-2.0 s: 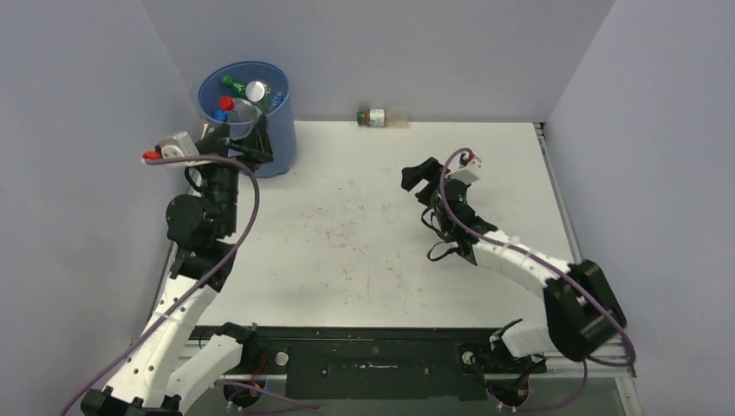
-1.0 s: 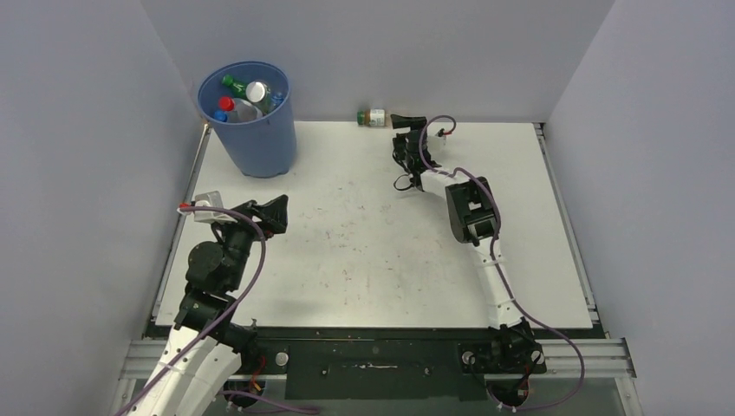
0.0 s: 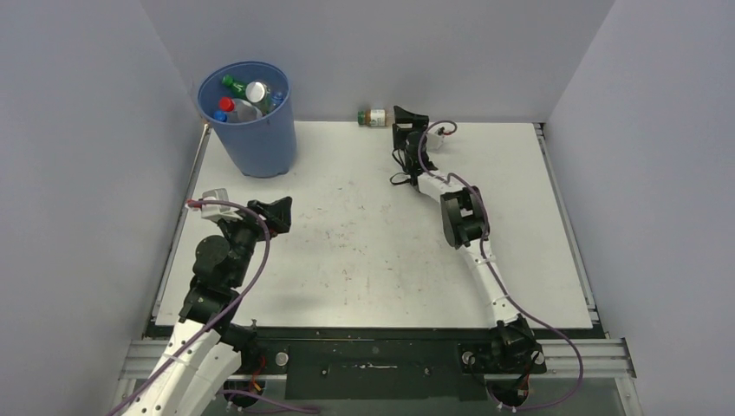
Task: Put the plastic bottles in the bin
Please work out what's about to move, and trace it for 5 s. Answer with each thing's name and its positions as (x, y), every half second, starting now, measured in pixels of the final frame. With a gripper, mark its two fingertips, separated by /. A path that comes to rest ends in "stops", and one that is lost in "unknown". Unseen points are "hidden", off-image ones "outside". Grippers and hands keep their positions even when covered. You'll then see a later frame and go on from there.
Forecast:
clear bottle with green cap and white label: (384, 118) (384, 118) (384, 118) (384, 118) (384, 118) (384, 118) (384, 118) (384, 118) (379, 119) (364, 121) (352, 122)
robot's left gripper: (260, 203)/(289, 196) (322, 192)/(350, 188) (370, 154)/(389, 137) (382, 143)/(392, 121) (375, 134)/(381, 114) (373, 131)/(375, 117) (355, 138)/(365, 124) (350, 164)/(372, 162) (308, 178)/(336, 180) (294, 195)/(323, 198) (294, 202)/(324, 204)
robot's right gripper: (396, 110)/(396, 126) (420, 128)/(425, 153) (436, 168)/(456, 184) (450, 202)/(476, 214) (444, 209)/(472, 219) (444, 206)/(472, 217) (444, 171)/(467, 189) (427, 130)/(439, 147) (412, 107)/(422, 124) (389, 105)/(397, 119) (367, 112)/(375, 125)

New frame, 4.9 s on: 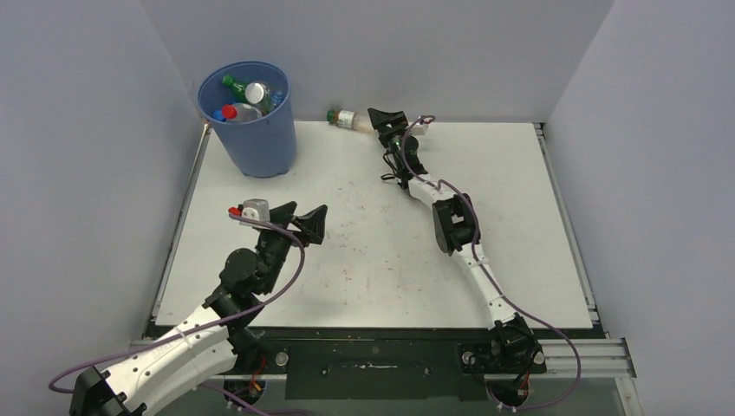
robot's left gripper: (295, 201)/(324, 204) (304, 199)/(335, 194) (342, 165)/(370, 150) (350, 155)/(368, 132) (361, 148)/(372, 124) (356, 136)/(361, 117) (355, 129)/(356, 121) (355, 127)/(355, 126) (347, 143)/(348, 141) (355, 143)/(365, 135) (331, 147)/(360, 142)
robot's right gripper: (368, 112)/(376, 125) (374, 121)/(383, 137) (407, 105)/(424, 118) (425, 163)/(446, 177) (448, 196)/(470, 207) (441, 214)/(467, 221) (442, 212)/(470, 218) (440, 213)/(468, 219) (433, 206)/(459, 214) (430, 165)/(451, 180) (425, 143)/(446, 158)

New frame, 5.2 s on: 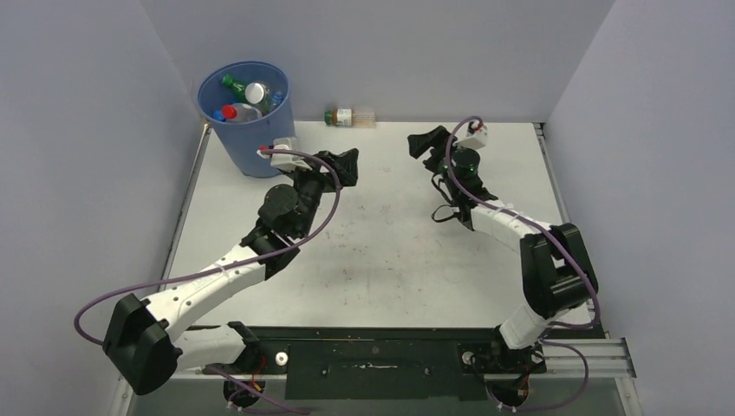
robot's left gripper: (322, 152)/(355, 148) (261, 184)/(299, 181) (251, 205)/(290, 205) (250, 209)/(289, 209) (255, 204)/(293, 201) (327, 164)/(361, 160) (364, 135)/(396, 130) (363, 137)/(384, 120) (363, 124)/(371, 104) (355, 130)/(358, 111) (346, 124)/(346, 122)
robot's right gripper: (410, 137)/(432, 149) (381, 128)/(399, 137) (375, 118)/(389, 126) (356, 118)/(372, 125) (365, 125)/(379, 135) (395, 121)/(421, 129) (438, 177)/(469, 187) (442, 213)/(473, 221) (449, 216)/(481, 224) (458, 207)/(491, 215) (461, 207)/(495, 216)

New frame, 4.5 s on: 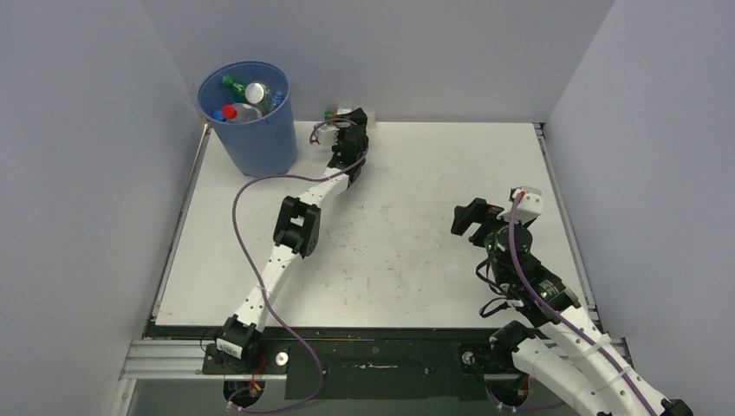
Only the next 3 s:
robot's left gripper: (355, 130)/(358, 111) (346, 124)/(346, 122) (347, 124)/(348, 106) (352, 124)/(352, 123) (351, 123)/(353, 102) (350, 124)/(350, 115) (352, 125)/(352, 124)
robot's right gripper: (458, 207)/(492, 215) (461, 207)/(495, 216) (464, 206)/(498, 215) (470, 206)/(504, 216) stops

